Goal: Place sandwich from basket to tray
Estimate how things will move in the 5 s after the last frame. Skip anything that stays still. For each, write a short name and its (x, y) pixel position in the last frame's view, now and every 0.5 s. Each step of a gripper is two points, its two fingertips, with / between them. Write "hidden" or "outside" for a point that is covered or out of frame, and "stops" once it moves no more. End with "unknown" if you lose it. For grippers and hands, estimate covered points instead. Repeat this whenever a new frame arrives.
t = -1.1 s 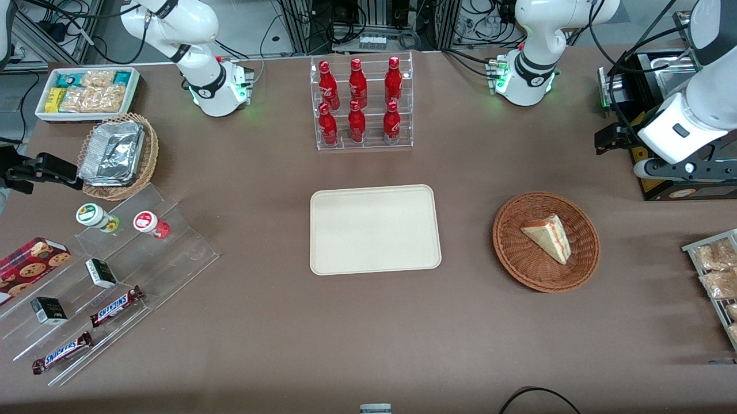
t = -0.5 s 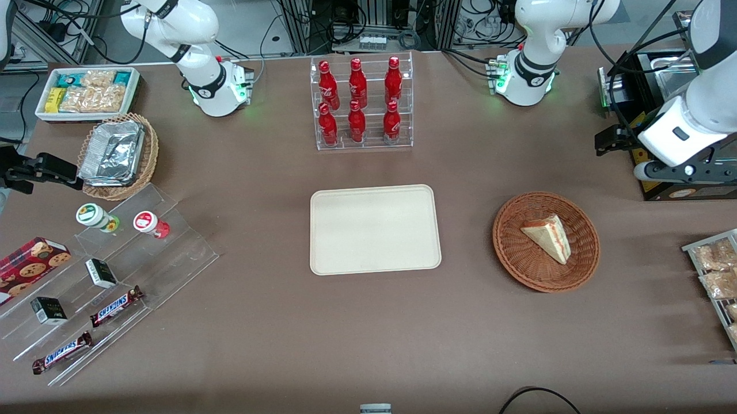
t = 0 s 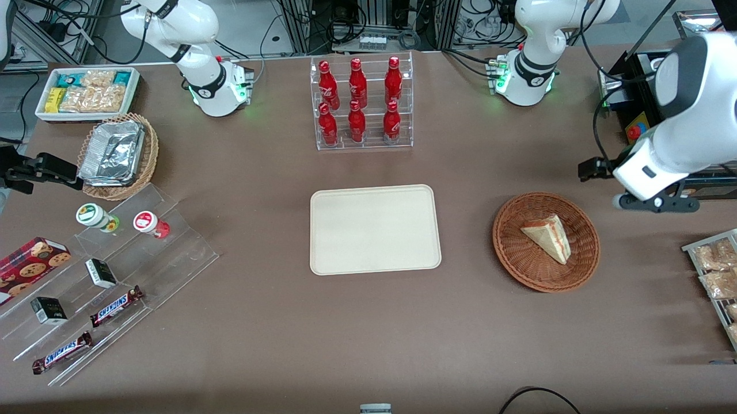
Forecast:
triangular sandwich: (549, 237) (549, 237) (549, 237) (549, 237) (549, 237) (549, 237) (549, 237) (550, 237) (551, 237) (531, 237) (484, 237)
gripper: (584, 179)/(626, 180) (581, 205)/(620, 205) (574, 219)/(608, 210) (561, 230)/(588, 212) (548, 235)/(573, 215) (546, 234)/(570, 214) (542, 234)/(566, 214) (541, 234)/(561, 216) (547, 228)/(554, 223) (539, 226)/(543, 223) (482, 220)/(487, 218)

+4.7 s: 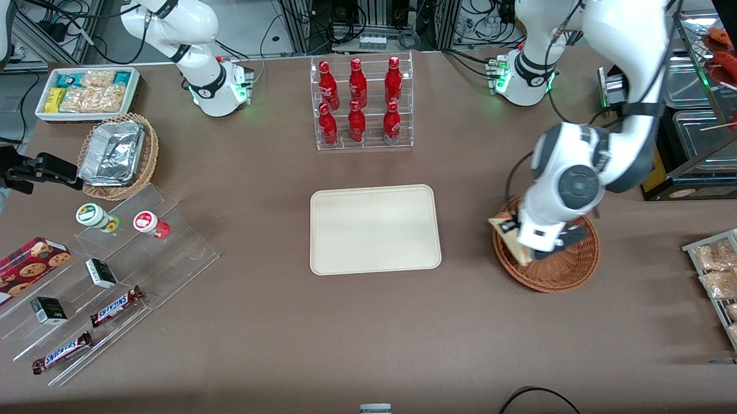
triangular sandwich: (514, 237) (456, 238) (410, 234) (389, 232) (383, 231) stops
gripper: (512, 224)/(517, 221) (454, 218)/(459, 217) (407, 215)/(412, 214) (387, 214)/(392, 213) (381, 214)/(386, 213) (382, 216)/(386, 215) (377, 218)/(391, 215) (366, 220)/(396, 213) (365, 208)/(399, 201) (399, 208)/(436, 208) (470, 212)/(510, 219)

